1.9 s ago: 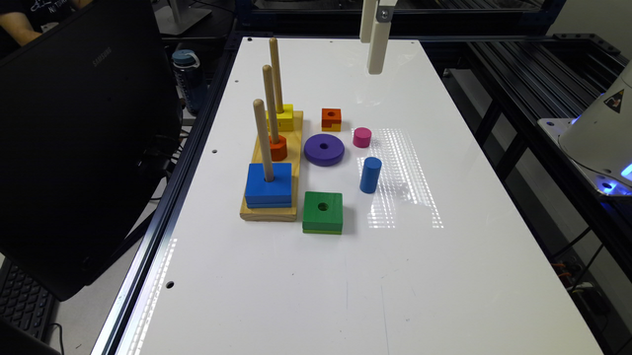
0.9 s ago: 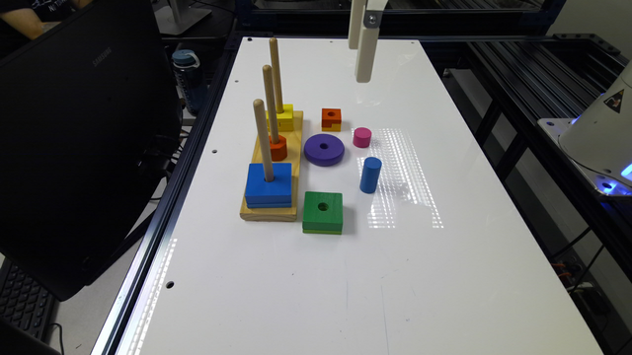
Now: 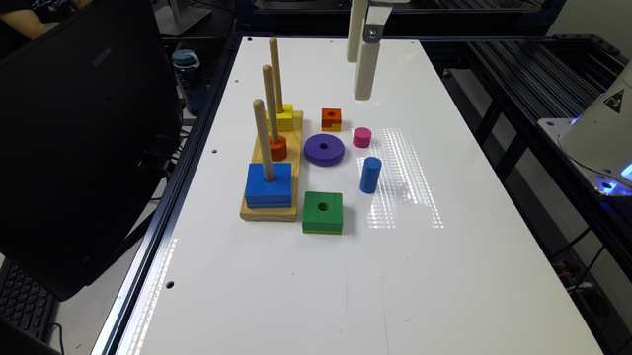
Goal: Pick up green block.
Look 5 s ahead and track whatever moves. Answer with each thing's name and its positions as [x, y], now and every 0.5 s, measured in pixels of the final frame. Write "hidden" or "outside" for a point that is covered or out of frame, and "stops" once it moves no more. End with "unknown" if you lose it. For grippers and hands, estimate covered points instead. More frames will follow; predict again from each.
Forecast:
gripper: [357, 73] [333, 82] [333, 93] [333, 94] [331, 107] [328, 119] [325, 137] [327, 148] [329, 155] [325, 178] [327, 181]

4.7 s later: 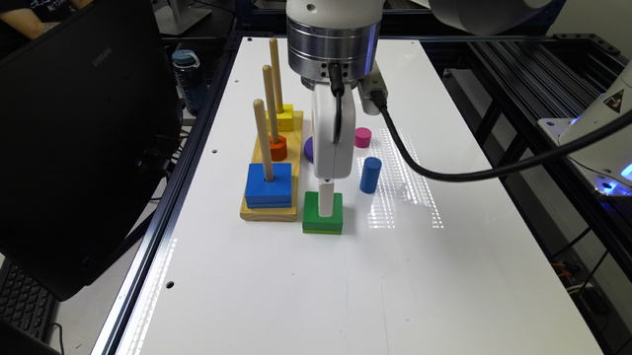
gripper: [325, 177] [327, 182] [326, 186] [326, 186] [324, 195] [314, 202] stops

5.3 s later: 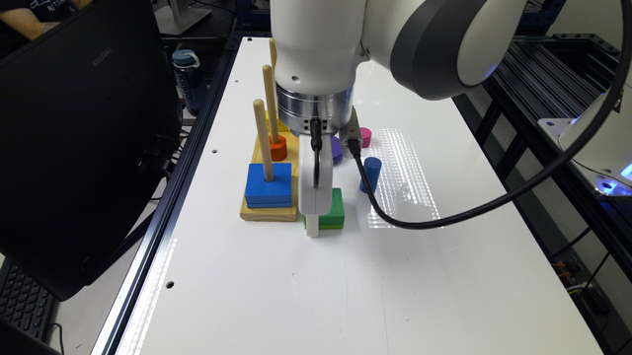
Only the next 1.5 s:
green square block: [324, 208] [322, 201] [322, 186] [323, 171]
gripper: [314, 203] [312, 195] [312, 178] [313, 158]

